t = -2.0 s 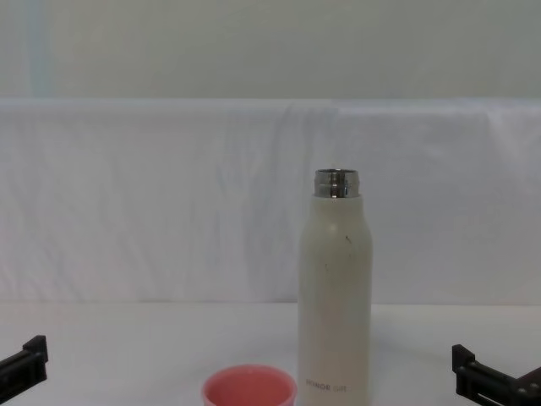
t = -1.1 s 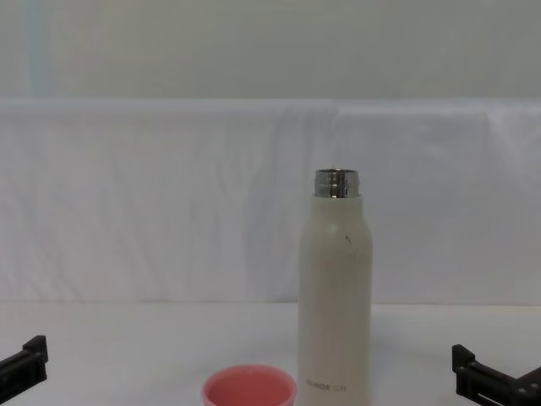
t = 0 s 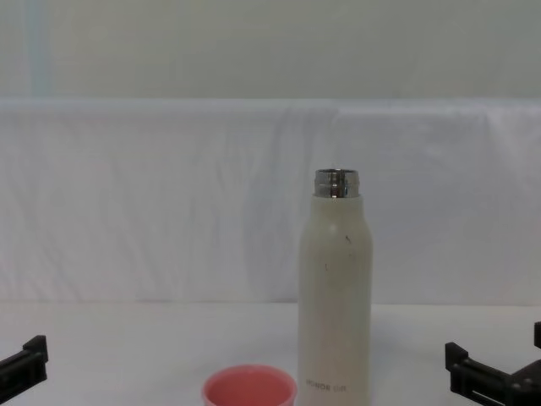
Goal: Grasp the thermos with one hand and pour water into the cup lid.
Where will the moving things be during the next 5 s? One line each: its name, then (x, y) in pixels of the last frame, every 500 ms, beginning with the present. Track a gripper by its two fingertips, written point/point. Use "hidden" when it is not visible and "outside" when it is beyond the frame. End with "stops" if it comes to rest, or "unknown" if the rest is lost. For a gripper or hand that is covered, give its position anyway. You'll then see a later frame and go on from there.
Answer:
robot's right gripper: (448, 343)/(533, 327) (405, 328)/(481, 310) (365, 313)/(435, 297) (340, 296)/(408, 282) (323, 287)/(391, 275) (317, 288)/(384, 276) (306, 288)/(372, 276) (303, 287)/(369, 275) (301, 286)/(367, 276) stops

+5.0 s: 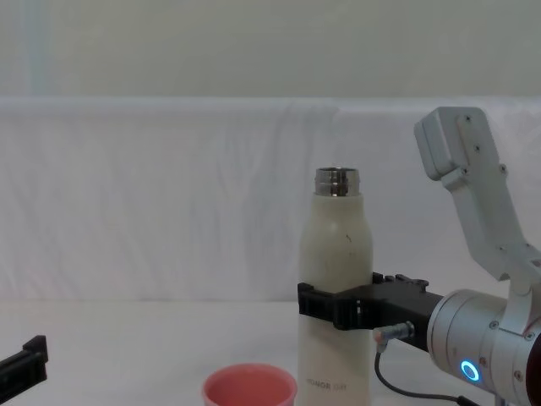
cream thermos bottle: (336, 304) (336, 304) (354, 290) (386, 272) (407, 268) (406, 275) (399, 286) (393, 300) (384, 310) (382, 314) (381, 318)
robot's right gripper: (301, 286)/(364, 278) (301, 286)/(364, 278) (315, 276)/(378, 265) (361, 257)/(424, 229) (380, 279)/(437, 229) (371, 305)/(420, 241) (369, 316)/(410, 242) (373, 333)/(409, 256) (366, 349)/(395, 268) (369, 354)/(392, 270) (373, 357)/(392, 273)

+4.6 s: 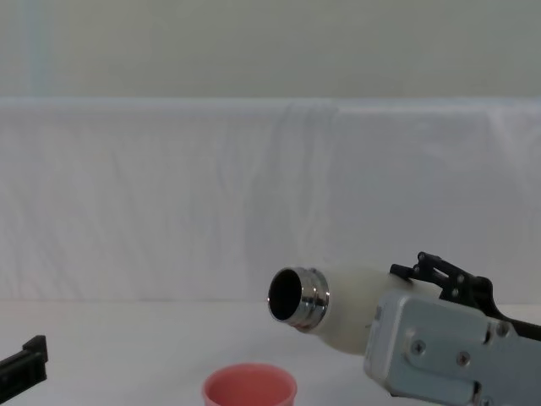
robot's right gripper: (370, 355)/(392, 271) (374, 359)/(392, 274) (376, 361)/(388, 275) (372, 362)/(380, 276) (376, 360)/(380, 275) (373, 359)/(376, 275) (370, 354)/(372, 271) (370, 352)/(370, 269) (372, 350)/(372, 267) stops

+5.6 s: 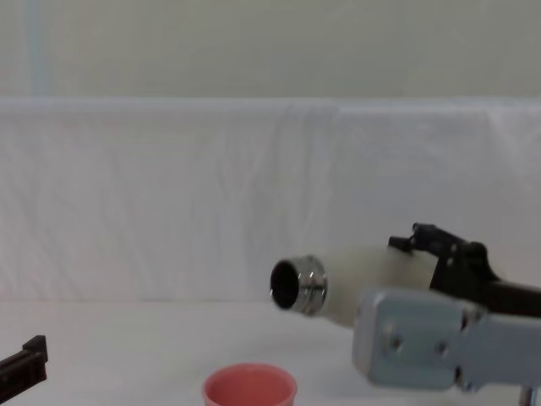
cream thermos bottle: (391, 287) (401, 283) (411, 280) (415, 279) (394, 289) (372, 298) (355, 306) (355, 306) stops
robot's right gripper: (380, 323)/(393, 241) (397, 285)/(436, 214) (394, 276)/(452, 229) (380, 276)/(442, 250) (351, 284)/(413, 273) (324, 291)/(386, 284) (322, 290)/(383, 282) (322, 289)/(384, 280) (321, 288)/(386, 280) (328, 287)/(393, 278) (347, 282)/(413, 274)

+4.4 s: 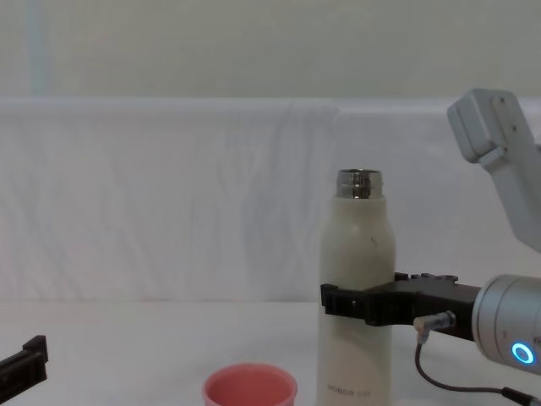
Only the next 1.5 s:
robot's right gripper: (325, 288)/(390, 279) (343, 280)/(409, 272) (373, 312)/(441, 302) (366, 347)/(436, 326)

